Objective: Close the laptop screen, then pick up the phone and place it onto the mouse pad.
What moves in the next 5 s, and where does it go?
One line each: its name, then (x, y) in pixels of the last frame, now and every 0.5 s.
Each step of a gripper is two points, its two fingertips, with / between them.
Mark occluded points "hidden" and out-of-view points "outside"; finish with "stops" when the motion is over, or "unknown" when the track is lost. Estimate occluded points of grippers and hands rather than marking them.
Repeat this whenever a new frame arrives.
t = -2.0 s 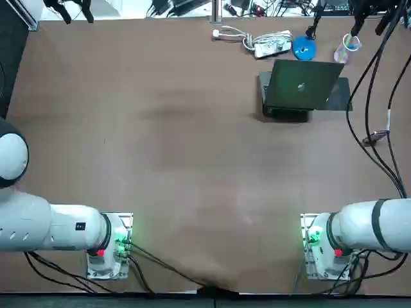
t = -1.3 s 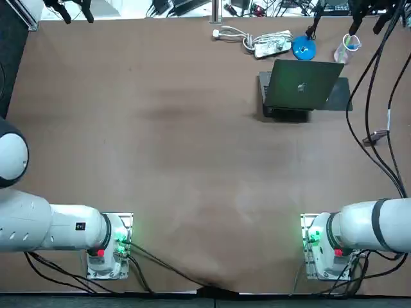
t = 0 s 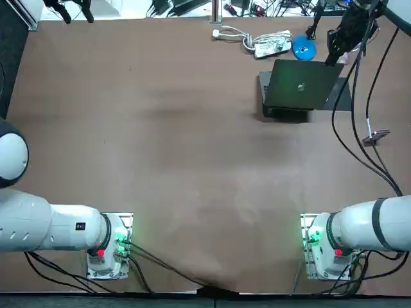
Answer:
dark gray laptop: (301, 85) (301, 85) (299, 83) (297, 80) (294, 81) (290, 89) stops
right gripper: (328, 64)/(331, 65) (322, 70)/(327, 71) (319, 68)/(323, 69) (312, 70)/(316, 71) (303, 78)/(307, 79) (302, 81)/(306, 81) (309, 78)/(312, 78) (330, 81)/(333, 82) (351, 84)/(353, 86) (370, 88)/(372, 92) (377, 93)/(379, 106)

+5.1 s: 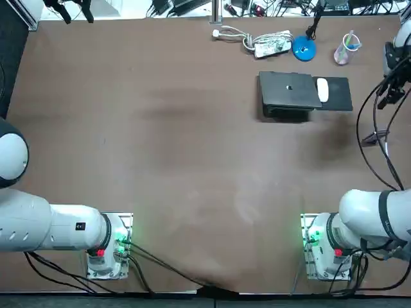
small lavender phone: (376, 136) (376, 136) (376, 136) (377, 136) (375, 128) (371, 116) (364, 94) (355, 77) (347, 75) (342, 74) (338, 76)
right gripper: (378, 94)/(380, 108) (383, 103)/(387, 122) (380, 114)/(386, 133) (377, 122)/(382, 140) (375, 118)/(378, 133) (373, 109)/(374, 120) (367, 90)/(368, 99) (357, 74)/(358, 83) (349, 73)/(350, 82) (344, 71)/(345, 80) (340, 74)/(342, 82)

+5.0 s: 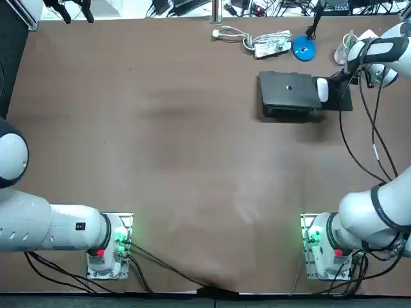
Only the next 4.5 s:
small lavender phone: (338, 76) (338, 77) (338, 80) (339, 87) stops
right gripper: (340, 74)/(342, 82) (339, 74)/(342, 83) (341, 72)/(344, 88) (348, 69)/(352, 90) (357, 55)/(353, 74) (365, 38)/(362, 49) (360, 32)/(367, 28) (356, 22)/(374, 16) (352, 19)/(374, 17) (350, 26)/(374, 25)

